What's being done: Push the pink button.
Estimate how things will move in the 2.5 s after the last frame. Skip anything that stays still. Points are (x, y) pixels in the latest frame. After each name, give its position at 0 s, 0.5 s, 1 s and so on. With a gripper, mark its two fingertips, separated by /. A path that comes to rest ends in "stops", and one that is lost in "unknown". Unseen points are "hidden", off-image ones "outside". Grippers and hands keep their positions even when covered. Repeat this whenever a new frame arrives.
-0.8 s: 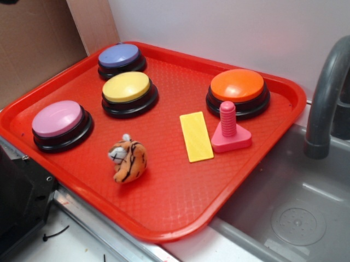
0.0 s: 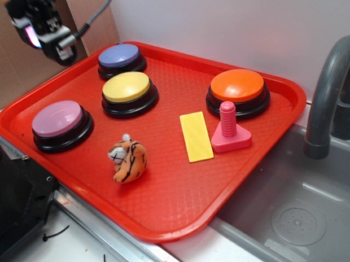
robot's right gripper: (42, 42)/(67, 54) (59, 84)/(78, 100) (59, 99)/(78, 118) (56, 100)/(74, 118) (55, 76)/(75, 92) (49, 58)/(69, 73)

